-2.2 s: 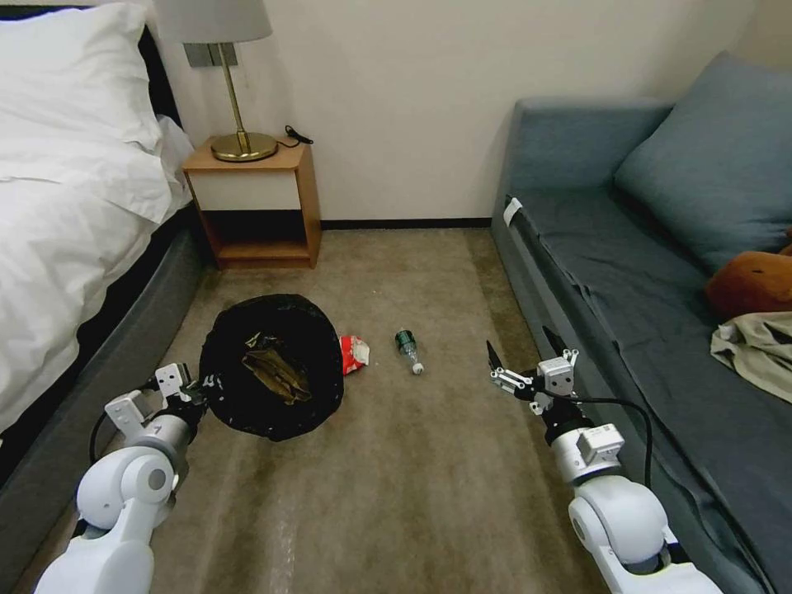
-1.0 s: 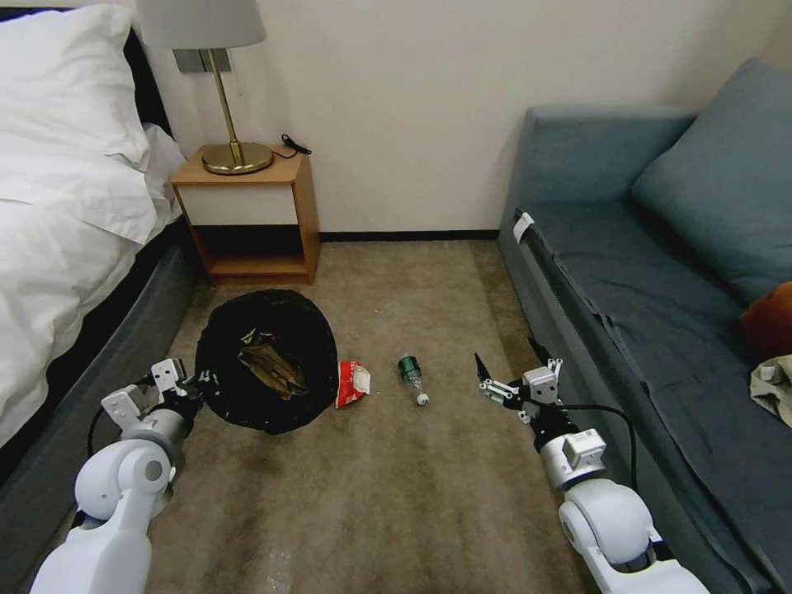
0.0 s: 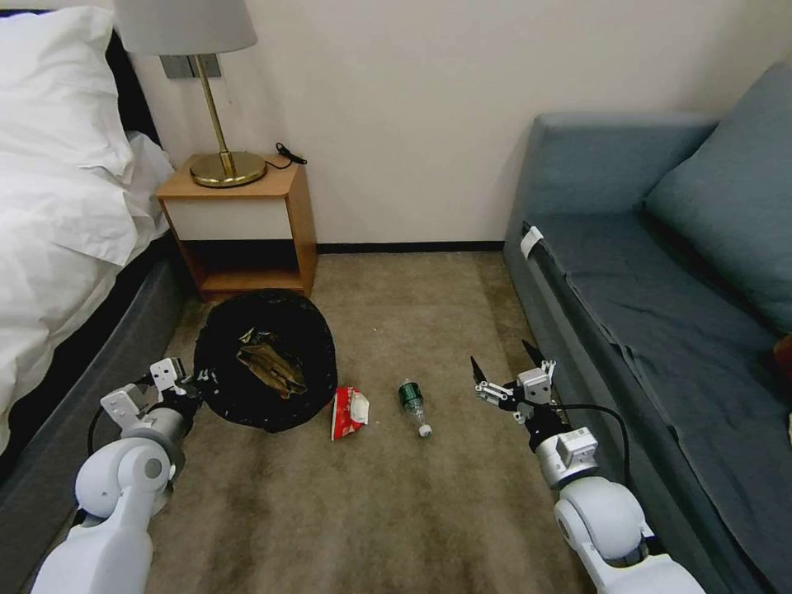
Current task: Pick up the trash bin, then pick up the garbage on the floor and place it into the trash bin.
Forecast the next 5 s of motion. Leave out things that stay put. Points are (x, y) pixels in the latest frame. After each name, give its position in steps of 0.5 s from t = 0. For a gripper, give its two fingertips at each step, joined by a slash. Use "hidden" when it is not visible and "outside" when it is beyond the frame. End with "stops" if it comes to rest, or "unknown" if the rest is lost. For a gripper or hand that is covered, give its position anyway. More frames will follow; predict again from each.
trash bin with black liner: (265, 360) (264, 360) (261, 380) (249, 372) (245, 372) (250, 376) (244, 380) (239, 383) (239, 385) (240, 385) (248, 388)
plastic bottle with green label: (415, 407) (416, 436) (416, 445) (416, 445) (416, 445) (416, 445) (416, 445) (416, 445) (416, 445) (420, 442) (424, 432)
red and white wrapper: (349, 411) (346, 441) (345, 449) stops
robot's left gripper: (216, 364)/(216, 364) (214, 364)/(215, 364) (210, 378)/(210, 378) (198, 371)/(199, 371) (195, 372)/(195, 372) (201, 378)/(201, 377) (195, 380)/(195, 380) (191, 385)/(191, 385) stops
robot's right gripper: (526, 345)/(474, 361) (516, 346)/(466, 364) (491, 329)/(445, 350) (443, 348)/(403, 362) (456, 411)/(417, 420) (425, 424)/(388, 435) (431, 420)/(396, 432) (436, 446)/(403, 461) (431, 440)/(398, 454) (439, 440)/(411, 453) (432, 442)/(418, 449)

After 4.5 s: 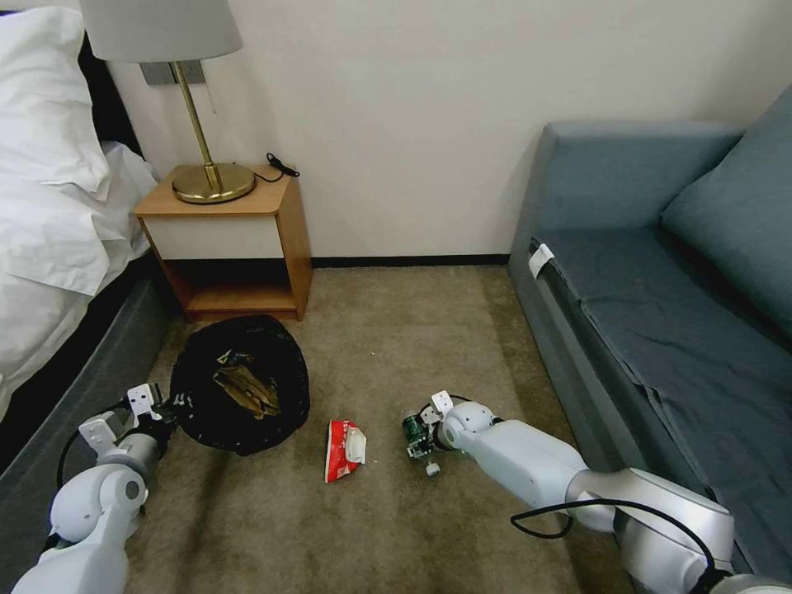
trash bin with black liner: (240, 385) (248, 388) (261, 389) (281, 389) (293, 391) (303, 391) (306, 389) (305, 388) (303, 386) (287, 376) (268, 372)
plastic bottle with green label: (420, 442) (424, 432) (440, 391) (439, 299) (359, 275) (251, 325) (235, 355) (271, 365) (300, 390) (305, 403) (288, 400)
robot's left gripper: (192, 387)/(192, 387) (195, 387)/(196, 387) (216, 389)/(216, 389) (239, 389)/(239, 389) (245, 397)/(246, 396) (257, 399)/(257, 399) (262, 395)/(262, 395) (260, 397)/(261, 396) (256, 393)/(257, 393) (245, 389)/(246, 389) (218, 381)/(218, 380)
robot's right gripper: (439, 440)/(411, 453) (432, 442)/(418, 449) (454, 393)/(446, 397) (441, 284)/(432, 289) (355, 265)/(346, 275) (257, 321)/(248, 336) (230, 381)/(224, 396) (278, 369)/(272, 385) (293, 355)/(277, 400) (289, 316)/(265, 369) (369, 226)/(329, 264)

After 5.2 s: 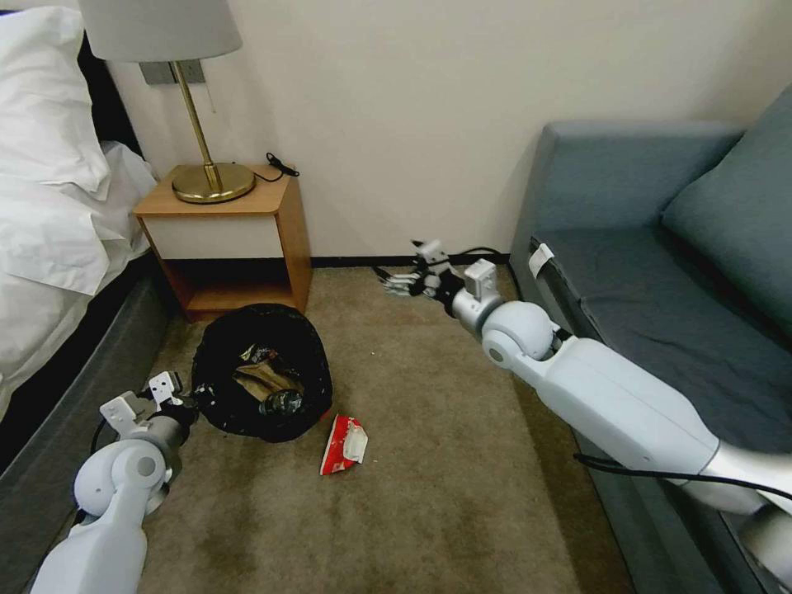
trash bin with black liner: (262, 372) (271, 354) (275, 346) (281, 344) (281, 341) (284, 335) (283, 335) (282, 337) (282, 339) (282, 342) (280, 350)
plastic bottle with green label: (282, 401) (291, 384) (295, 377) (301, 375) (301, 372) (303, 366) (303, 367) (303, 369) (303, 370) (303, 373) (299, 380)
red and white wrapper: (343, 444) (343, 444) (343, 444) (343, 444) (343, 444) (343, 444) (343, 444) (342, 445) (340, 446) (349, 439) (398, 403)
robot's left gripper: (215, 381)/(215, 381) (216, 371)/(217, 371) (225, 351)/(225, 351) (233, 349)/(234, 349) (230, 345)/(231, 345) (235, 340)/(235, 340) (235, 341)/(235, 341) (231, 344)/(232, 343) (232, 345)/(232, 344) (235, 348)/(235, 348) (236, 355)/(236, 355)
robot's right gripper: (410, 239)/(370, 266) (426, 361)/(388, 373) (380, 419)/(343, 436) (382, 431)/(346, 448) (373, 429)/(337, 447) (375, 430)/(341, 450) (369, 429)/(337, 451) (363, 436)/(333, 457) (359, 440)/(344, 451) (352, 435)/(352, 435) (396, 402)/(396, 402)

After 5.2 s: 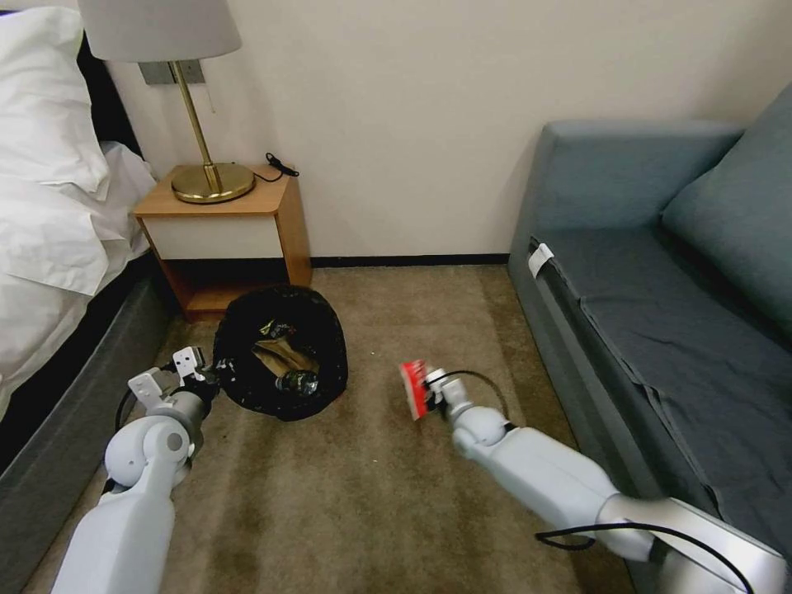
trash bin with black liner: (280, 353) (292, 375) (303, 376) (315, 377) (320, 377) (317, 376) (310, 374) (289, 373) (276, 383) (276, 388) (283, 386)
plastic bottle with green label: (298, 382) (306, 403) (318, 405) (329, 406) (337, 407) hidden (324, 397) (309, 391) (299, 391) (300, 393) (305, 388)
red and white wrapper: (418, 389) (459, 281) (400, 308) (341, 334) (305, 359) (305, 382) (309, 385) (293, 386) (280, 397) (279, 400) (284, 396)
robot's left gripper: (233, 356)/(233, 356) (246, 374)/(246, 374) (264, 381)/(265, 381) (283, 387)/(284, 387) (276, 384)/(276, 383) (273, 384)/(274, 384) (268, 383)/(268, 383) (233, 386)/(234, 386) (231, 411)/(232, 410) (229, 419)/(234, 413) (215, 416)/(240, 392)
robot's right gripper: (436, 379)/(436, 380) (471, 284)/(471, 284) (423, 245)/(423, 245) (358, 318)/(357, 318) (326, 359)/(326, 359) (307, 365)/(305, 368) (324, 343)/(304, 370) (361, 270)/(319, 317) (380, 290)/(340, 335) (390, 304)/(350, 349) (403, 320)/(364, 364)

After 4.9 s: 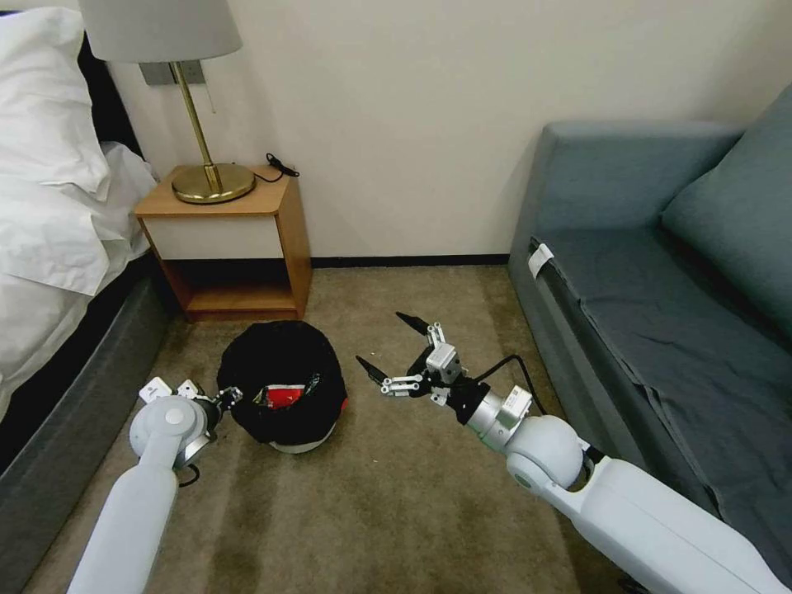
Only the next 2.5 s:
robot's left gripper: (219, 419)/(240, 399) (204, 376)/(242, 351) (221, 330)/(267, 328) (254, 378)/(302, 381) (229, 370)/(282, 371) (192, 385)/(248, 376)
robot's right gripper: (400, 315)/(361, 359) (421, 311)/(381, 349) (508, 286)/(456, 301) (555, 327)/(497, 336) (566, 343)/(505, 351) (572, 344)/(510, 353)

